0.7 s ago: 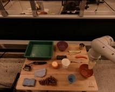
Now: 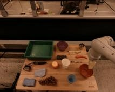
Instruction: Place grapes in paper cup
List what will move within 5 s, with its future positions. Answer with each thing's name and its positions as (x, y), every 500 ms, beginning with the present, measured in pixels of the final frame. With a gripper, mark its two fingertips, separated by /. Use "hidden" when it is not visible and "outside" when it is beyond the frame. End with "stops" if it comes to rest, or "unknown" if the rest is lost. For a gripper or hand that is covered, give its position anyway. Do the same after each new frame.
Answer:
robot's right gripper: (90, 67)/(87, 54) (90, 67)/(87, 54) (90, 67)/(87, 54) (89, 69)/(86, 56) (89, 72)/(85, 58) (87, 76)/(83, 62) (84, 79)/(79, 64) (82, 82)/(75, 67) (79, 85)/(72, 70) (75, 87)/(68, 72) (71, 89)/(64, 74)

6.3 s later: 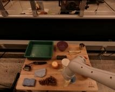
bunch of dark red grapes: (48, 81) (48, 81) (48, 81) (48, 81) (47, 81) (47, 81) (47, 81) (47, 80) (48, 78) (48, 77) (49, 75)
robot's right gripper: (64, 86)/(58, 71) (60, 86)/(54, 72) (57, 85)/(52, 71) (57, 85)/(51, 72) (56, 86)/(49, 73) (54, 85)/(49, 73) (54, 81)/(52, 77) (54, 80)/(53, 79) (54, 80)/(53, 79) (54, 79)/(53, 78) (54, 78)/(53, 76)

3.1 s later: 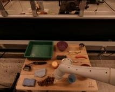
bunch of dark red grapes: (47, 81) (47, 80) (48, 78) (49, 76) (49, 75) (50, 73) (51, 71) (51, 70) (52, 68) (53, 66) (53, 65)
robot's right gripper: (54, 81)/(52, 78) (54, 80)/(53, 79) (54, 80)/(53, 79) (54, 79)/(53, 77) (54, 77)/(53, 75) (54, 75)/(53, 73) (54, 73)/(53, 72) (54, 72)/(53, 70) (55, 69)/(54, 67) (56, 66)/(55, 64) (57, 64)/(57, 62)

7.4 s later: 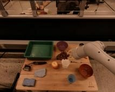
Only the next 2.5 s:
bunch of dark red grapes: (63, 56) (65, 55) (67, 55) (67, 55) (68, 56) (70, 56)
robot's right gripper: (68, 56)/(68, 54) (68, 55)/(68, 53) (71, 55)/(71, 53) (72, 56)/(71, 54) (73, 56)/(73, 54) (74, 57)/(74, 55)

